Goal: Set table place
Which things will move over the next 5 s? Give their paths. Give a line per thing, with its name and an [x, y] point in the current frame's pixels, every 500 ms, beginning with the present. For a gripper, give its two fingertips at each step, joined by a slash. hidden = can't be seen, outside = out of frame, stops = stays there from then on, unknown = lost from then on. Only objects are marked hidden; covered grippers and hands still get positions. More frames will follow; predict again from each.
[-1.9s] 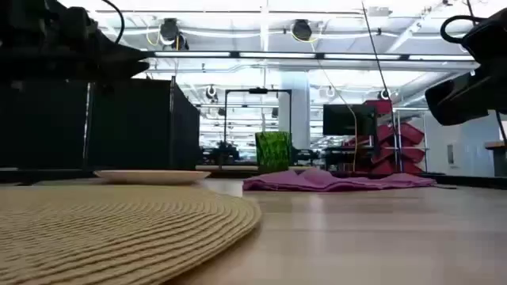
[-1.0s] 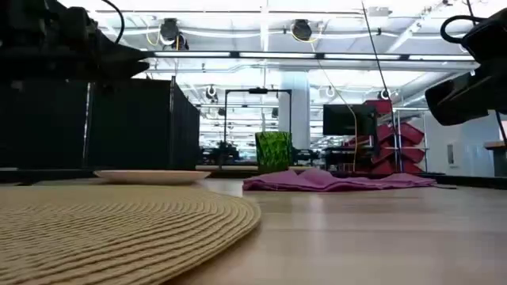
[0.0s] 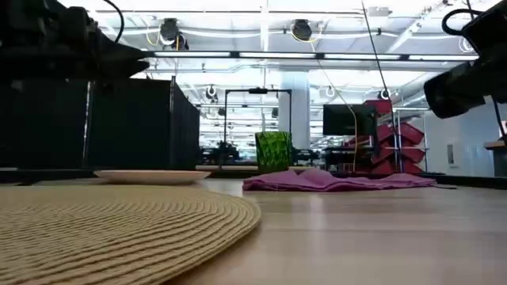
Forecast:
round woven placemat: [95, 228] [95, 228] [95, 228] [95, 228] [95, 228] [128, 230] [170, 232] [237, 233] [243, 233] stops
left gripper: [150, 65]/[155, 54] [105, 52]/[125, 6] outside outside [113, 39]/[119, 31] [115, 37]/[120, 28] [118, 34]/[122, 24] [119, 35]/[123, 26] [118, 49]/[125, 41] [130, 73]/[140, 66] [133, 100]/[143, 95]
right gripper: [438, 93]/[444, 87] [433, 28]/[437, 21] outside outside [173, 105]/[181, 111] [220, 143]/[227, 146] [279, 190]/[284, 191] [355, 181]/[360, 182] [327, 103]/[331, 104] [260, 66]/[265, 72] [182, 87]/[188, 103]

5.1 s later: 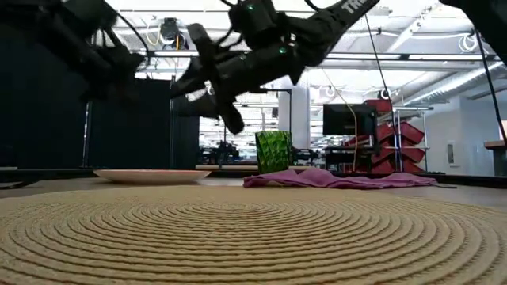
orange patterned plate: [152, 177] [152, 177] [152, 177] [172, 177] [206, 177] stops
left gripper: [131, 105]/[141, 100] [131, 144]/[146, 138] [119, 168]/[131, 165] [132, 169]/[143, 168] [158, 139]/[170, 135] [165, 95]/[172, 89] [166, 94]/[172, 88] [164, 109]/[171, 104] [159, 135]/[167, 131] [156, 160]/[164, 157] [159, 171]/[166, 169]
right gripper: [168, 96]/[174, 114] [200, 68]/[204, 75] [228, 36]/[231, 41] [234, 40]/[238, 44] [269, 82]/[279, 78] [271, 137]/[286, 152] [262, 149]/[279, 160] [258, 154]/[276, 165] [257, 155]/[274, 166] [256, 158]/[273, 169] [250, 166]/[268, 177]

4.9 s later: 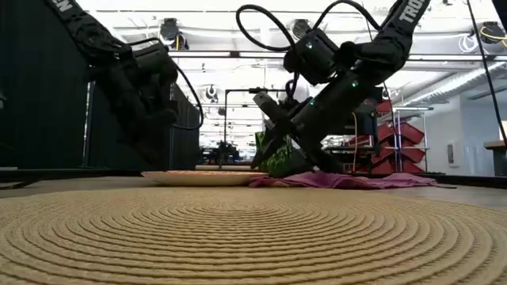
orange patterned plate: [205, 177] [194, 167] [195, 165] [196, 162] [213, 120] [235, 68] [257, 17] [250, 83] [224, 156] [215, 187] [248, 193]
left gripper: [160, 171]/[166, 169] [157, 169]/[164, 167] [165, 162]/[172, 160] [173, 156]/[179, 153] [173, 144]/[178, 140] [170, 131]/[175, 127] [167, 117]/[173, 113] stops
right gripper: [251, 168]/[269, 177] [244, 158]/[261, 173] [241, 155]/[256, 165] [239, 152]/[251, 158] [259, 115]/[273, 125] [286, 70]/[303, 87] [312, 25]/[333, 49] [333, 89]/[353, 112] [310, 137]/[327, 155] [295, 150]/[333, 179] [314, 156]/[341, 172]

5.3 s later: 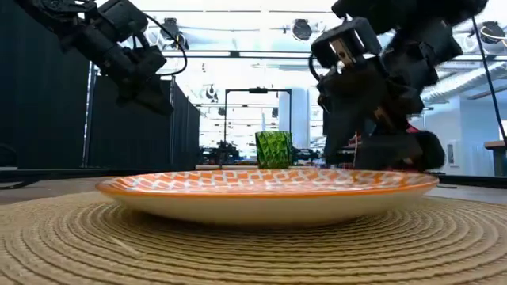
purple cloth napkin: [339, 180] [339, 180] [339, 180] [339, 180] [339, 180] [339, 180] [333, 179] [318, 178] [311, 178] stops
left gripper: [169, 116]/[174, 110] [189, 117]/[194, 111] [208, 119]/[214, 111] [228, 126]/[234, 118] [248, 155]/[253, 150] [254, 172]/[259, 168] [235, 180]/[241, 178] [205, 178]/[211, 175] [199, 163]/[204, 160] [222, 138]/[226, 134] [232, 126]/[236, 122]
right gripper: [325, 159]/[345, 168] [326, 139]/[344, 147] [328, 118]/[342, 127] [330, 100]/[341, 109] [331, 91]/[341, 101] [331, 88]/[340, 98] [330, 87]/[340, 97] [330, 86]/[339, 97] [341, 100]/[351, 109] [367, 135]/[382, 138] [386, 157]/[401, 156]

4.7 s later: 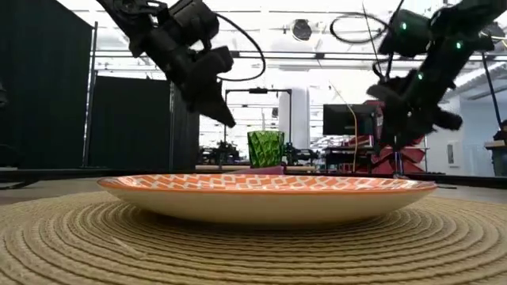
purple cloth napkin: [311, 178] [311, 178] [311, 178] [311, 178] [316, 178] [320, 177] [379, 171] [403, 161] [374, 158] [332, 159] [289, 161]
left gripper: [231, 127]/[235, 123] [231, 121]/[235, 117] [226, 105]/[230, 101] [217, 105]/[221, 101] [215, 101]/[219, 97] [213, 98]/[217, 93] [205, 86]/[210, 82] [201, 80]/[205, 76] [200, 81]/[203, 76] stops
right gripper: [377, 149]/[394, 150] [390, 162]/[405, 162] [395, 177]/[409, 178] [396, 182]/[410, 182] [400, 181]/[410, 181] [404, 179]/[410, 179] [425, 159]/[430, 158] [414, 131]/[420, 130] [365, 119]/[371, 120] [306, 122]/[311, 122] [246, 124]/[251, 125]

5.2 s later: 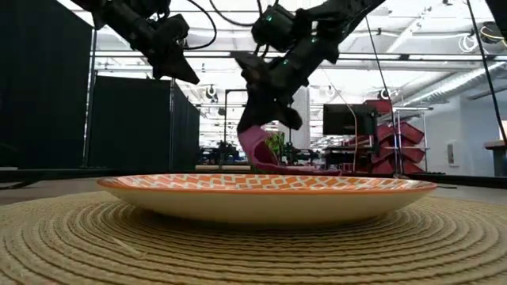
purple cloth napkin: [281, 162] [271, 169] [273, 178] [273, 178] [272, 177] [267, 175] [273, 178] stops
left gripper: [196, 85]/[200, 81] [196, 84]/[200, 80] [196, 83]/[200, 79] [195, 85]/[199, 81] [195, 85]/[199, 82] [195, 86]/[198, 82] [191, 80]/[195, 76] [185, 65]/[189, 61] [185, 61]/[189, 56] stops
right gripper: [237, 131]/[242, 132] [227, 131]/[237, 142] [265, 161]/[276, 163] [277, 166]/[281, 166] [272, 175]/[277, 175] [242, 157]/[247, 158] [280, 155]/[289, 155] [329, 159]/[347, 163] [319, 149]/[340, 166] [311, 165]/[335, 177] [308, 170]/[333, 179]

